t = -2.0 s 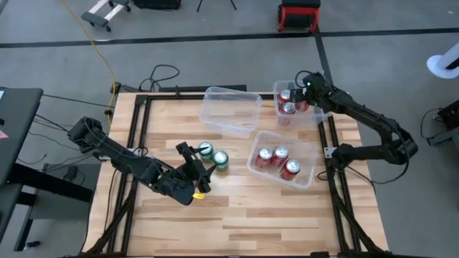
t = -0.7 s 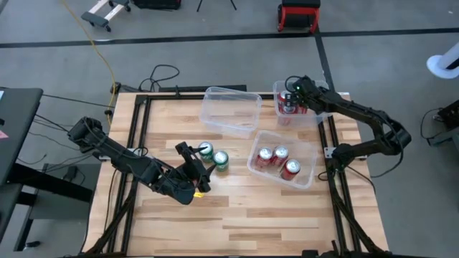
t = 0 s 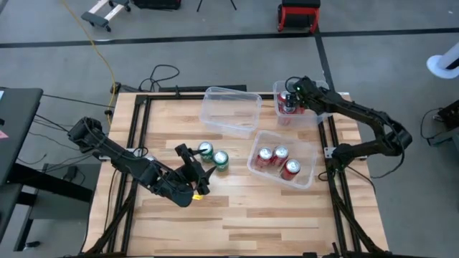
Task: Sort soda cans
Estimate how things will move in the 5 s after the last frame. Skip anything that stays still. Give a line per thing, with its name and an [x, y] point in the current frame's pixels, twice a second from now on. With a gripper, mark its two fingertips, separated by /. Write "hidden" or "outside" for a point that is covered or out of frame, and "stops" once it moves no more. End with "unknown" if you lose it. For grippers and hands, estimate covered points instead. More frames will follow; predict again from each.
red soda can: hidden hidden [194, 176] [194, 176] [194, 176] [195, 176] [195, 175] [203, 170] [227, 159] [262, 152] [271, 158]
robot's left gripper: [208, 149]/[216, 165] [199, 146]/[208, 161] [188, 154]/[196, 168] [179, 156]/[188, 170] [187, 162]/[194, 179] [191, 160]/[198, 177] [190, 162]/[196, 178] [194, 167]/[199, 179] [222, 149]/[227, 163] [259, 142]/[264, 157] [270, 153]/[272, 167]
robot's right gripper: [293, 99]/[310, 99] [294, 92]/[310, 92] [287, 111]/[298, 102] [283, 137]/[286, 121] [278, 150]/[280, 133] [278, 154]/[279, 137] [278, 155]/[279, 137] [276, 157]/[279, 140] [275, 170]/[277, 151] [290, 147]/[298, 130] [292, 147]/[300, 130]

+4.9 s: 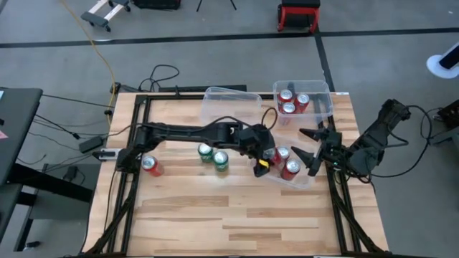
red soda can: [272, 156] [269, 163] [269, 163] [271, 164] [272, 164] [273, 164] [274, 167] [273, 167] [270, 165] stops
robot's left gripper: [270, 150]/[273, 164] [267, 155]/[268, 169] [267, 153]/[268, 168] [270, 154]/[271, 169] [272, 155]/[273, 171] [271, 153]/[272, 168] [270, 155]/[270, 172] [265, 152]/[265, 170] [256, 143]/[258, 162] [232, 141]/[237, 161] [210, 148]/[215, 169]
robot's right gripper: [292, 147]/[300, 130] [292, 147]/[300, 130] [292, 147]/[300, 130] [291, 148]/[300, 130] [291, 148]/[300, 130] [291, 148]/[300, 130] [291, 148]/[300, 130] [291, 148]/[299, 131] [291, 148]/[300, 130] [285, 156]/[294, 140] [273, 178]/[276, 161]

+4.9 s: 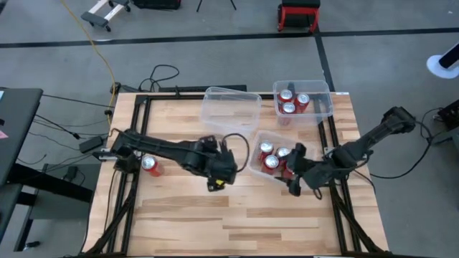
red soda can: [270, 165] [270, 165] [275, 163] [284, 181] [293, 198] [301, 216] stops
red soda can: [265, 152] [265, 152] [268, 151] [276, 168] [283, 184] [290, 201] stops
red soda can: [283, 158] [283, 158] [285, 154] [293, 170] [300, 185] [308, 201] stops
red soda can: [291, 170] hidden hidden hidden hidden [325, 206] stops
clear plastic bin: [283, 160] [283, 160] [288, 157] [296, 174] [305, 190] [314, 207] stops
robot's left gripper: [216, 150]/[220, 171] [201, 140]/[208, 162] [198, 138]/[207, 159] [197, 138]/[207, 159] [197, 136]/[208, 156] [197, 130]/[209, 149] [197, 129]/[209, 148] [200, 124]/[210, 144] [204, 123]/[211, 140] [175, 120]/[185, 134] [181, 124]/[190, 138]
robot's right gripper: [274, 176]/[278, 157] [272, 181]/[273, 171] [285, 182]/[285, 180] [295, 197]/[295, 196] [309, 225]/[309, 224] [320, 239]/[319, 236] [322, 245]/[318, 230] [307, 218]/[304, 202] [280, 152]/[285, 141] [260, 130]/[266, 119] [266, 101]/[271, 97]

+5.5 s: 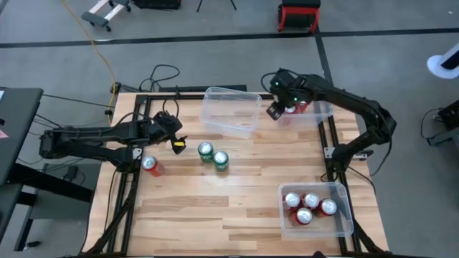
red soda can: [288, 113] [288, 113] [282, 120] [276, 127] [270, 135] [263, 137] hidden [257, 136] stops
red soda can: [301, 103] [301, 103] [295, 110] [288, 118] [280, 127] [273, 128] hidden hidden hidden hidden hidden
clear plastic bin: [303, 102] [303, 102] [297, 108] [290, 116] [283, 123] [273, 123] [271, 123] stops
clear plastic bin: [230, 112] [230, 112] [228, 111] [225, 111] [222, 110] [212, 109] [210, 108] [209, 108] [198, 111] [192, 113] [192, 114]
robot's left gripper: [178, 122]/[187, 135] [178, 126]/[188, 139] [177, 131]/[187, 144] [177, 131]/[186, 144] [178, 132]/[187, 145] [186, 119]/[192, 135] [190, 106]/[193, 123] [193, 107]/[194, 121] [180, 117]/[182, 123] [171, 125]/[174, 131] [164, 131]/[167, 137]
robot's right gripper: [273, 106]/[280, 100] [275, 116]/[283, 108] [273, 124]/[275, 122] [266, 142]/[267, 140] [254, 146]/[256, 144] [245, 150]/[249, 144] [248, 141]/[254, 131] [254, 138]/[259, 127] stops

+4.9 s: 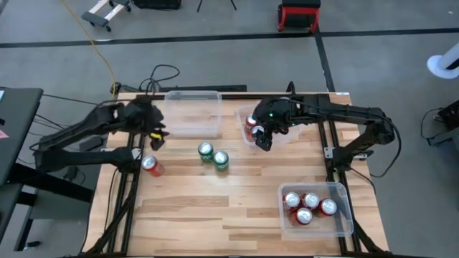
red soda can: [152, 166] [152, 166] [152, 166] [152, 166] [152, 166] [154, 167] [166, 173] [177, 176] hidden [196, 169] [209, 179]
robot's left gripper: [166, 126]/[169, 132] [171, 145]/[173, 150] [162, 154]/[165, 161] [145, 161]/[151, 168] [146, 157]/[154, 170] [142, 155]/[150, 169] [164, 161]/[170, 176] [165, 163]/[164, 179] [178, 163]/[173, 177] [189, 163]/[189, 176] [213, 172]/[212, 186]
robot's right gripper: [251, 136]/[256, 125] [245, 151]/[248, 140] [230, 169]/[230, 156] [229, 167]/[229, 154] [228, 164]/[229, 151] [229, 164]/[230, 151] [229, 164]/[230, 151] [229, 164]/[230, 152] [230, 166]/[230, 154] [233, 172]/[233, 159] [234, 187]/[233, 174]

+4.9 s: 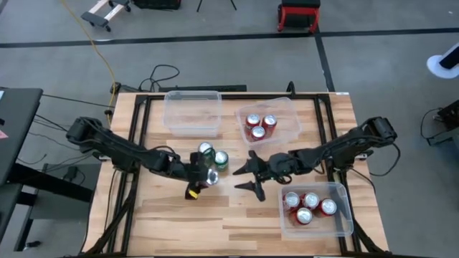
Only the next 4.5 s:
red soda can: [207, 178] [216, 184] [221, 188] [221, 187] [219, 185] [212, 181] [206, 183] [205, 186] [201, 191] [206, 197]
robot's left gripper: [210, 170]/[208, 185] [225, 180]/[223, 195] [228, 181]/[226, 196] [228, 181]/[227, 196] [222, 181]/[221, 197] [209, 175]/[209, 193] [206, 175]/[206, 192] [205, 177]/[205, 194] [199, 184]/[200, 199] [200, 188]/[201, 203]
robot's right gripper: [234, 185]/[233, 172] [229, 190]/[228, 177] [228, 199]/[226, 179] [220, 199]/[220, 181] [221, 196]/[220, 181] [219, 192]/[217, 176] [214, 198]/[213, 183] [214, 203]/[212, 189] [228, 203]/[227, 186] [224, 203]/[222, 188]

